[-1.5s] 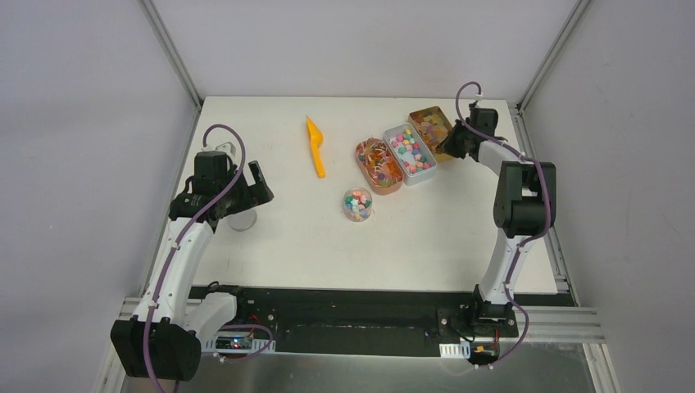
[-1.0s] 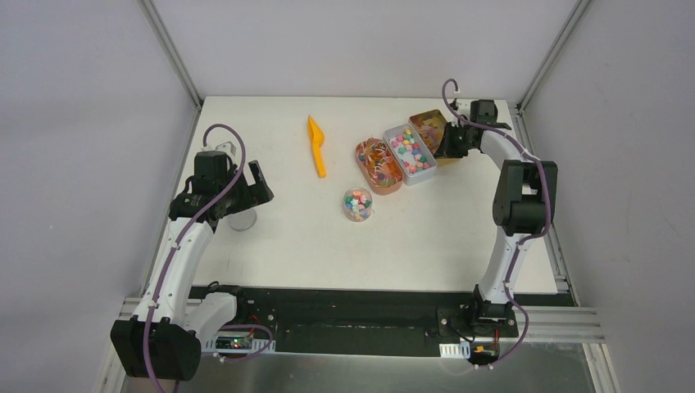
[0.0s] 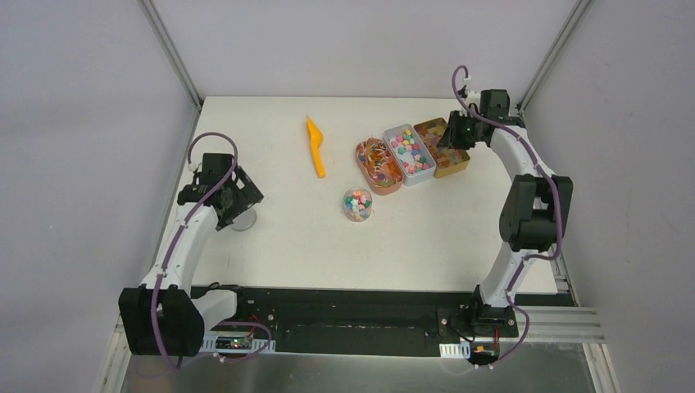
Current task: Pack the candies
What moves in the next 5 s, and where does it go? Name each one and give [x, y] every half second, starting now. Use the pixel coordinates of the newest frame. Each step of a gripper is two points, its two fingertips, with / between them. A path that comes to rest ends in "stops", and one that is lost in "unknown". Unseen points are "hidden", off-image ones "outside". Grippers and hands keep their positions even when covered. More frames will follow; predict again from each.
round silver lid: [241, 217] [241, 217] [241, 217] [241, 217] [241, 217] [241, 217] [236, 217] [227, 219] hidden [201, 225] [202, 224]
robot's left gripper: [230, 219]/[256, 200] [222, 235]/[240, 213] [222, 229]/[242, 205] [230, 219]/[256, 202] [227, 221]/[255, 208] [228, 224]/[255, 211] [232, 219]/[256, 209] [266, 204]/[286, 203] [229, 198]/[260, 190] [183, 218]/[210, 200] [188, 231]/[214, 212]
robot's right gripper: [438, 145]/[442, 145] [422, 132]/[446, 134] [422, 130]/[445, 131] [426, 133]/[451, 132] [428, 133]/[453, 132] [428, 133]/[454, 132] [429, 134]/[456, 132] [430, 135]/[456, 134] [430, 135]/[456, 134] [429, 135]/[455, 134] [426, 135]/[451, 134]

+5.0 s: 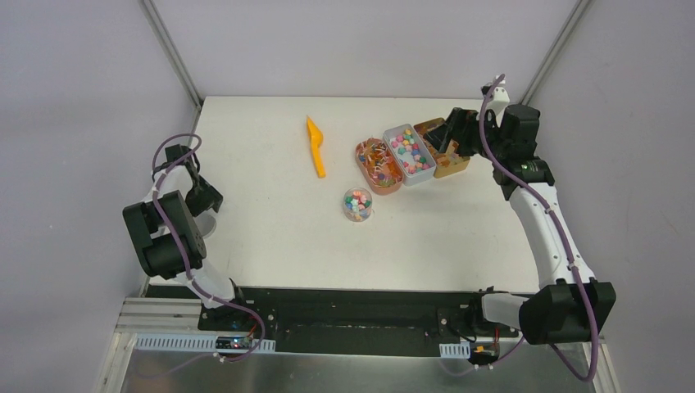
round silver lid: [202, 224] [204, 221] [206, 219] [211, 216] [231, 204] [272, 179] [324, 167] [347, 180] [353, 190] [358, 197] [359, 199]
robot's left gripper: [188, 231]/[213, 212] [186, 233]/[210, 214] [194, 232]/[216, 214] [202, 225]/[223, 209] [225, 212]/[248, 200] [264, 173]/[289, 168] [320, 163]/[346, 167] [339, 181]/[365, 189] [346, 189]/[370, 199] [346, 193]/[370, 204] [347, 192]/[375, 204]

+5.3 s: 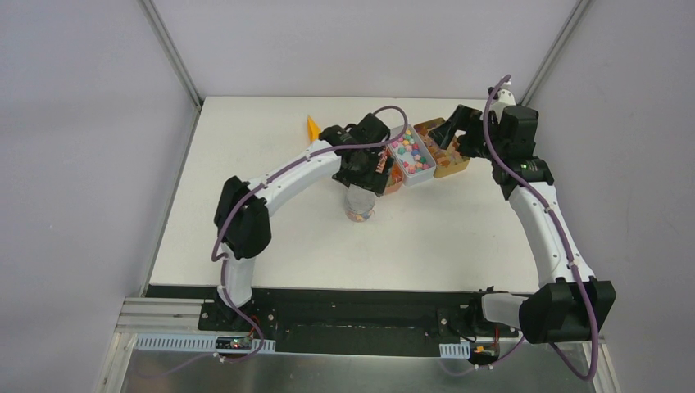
round silver lid: [361, 198] [360, 199] [359, 199] [359, 199] [359, 199] [358, 199] [357, 200] [347, 210] stops
clear round jar of candies: [358, 205] [358, 205] [358, 205] [358, 205] [358, 205] [358, 205] [357, 205] [347, 216] stops
robot's left gripper: [349, 184]/[378, 193] [329, 179]/[350, 177] [336, 191]/[351, 190] [338, 196]/[351, 194] [336, 200]/[347, 198] [336, 201]/[348, 199] [335, 202]/[347, 200] [330, 215]/[340, 213] [331, 217]/[339, 215] [334, 216]/[340, 214] [329, 186]/[342, 182]
robot's right gripper: [431, 132]/[457, 138] [411, 139]/[428, 146] [382, 185]/[388, 187] [379, 193]/[385, 195] [369, 194]/[376, 197] [369, 197]/[373, 198] [369, 196]/[371, 197] [358, 202]/[360, 203] [356, 206]/[360, 206] [358, 206]/[361, 206] [367, 181]/[397, 179]

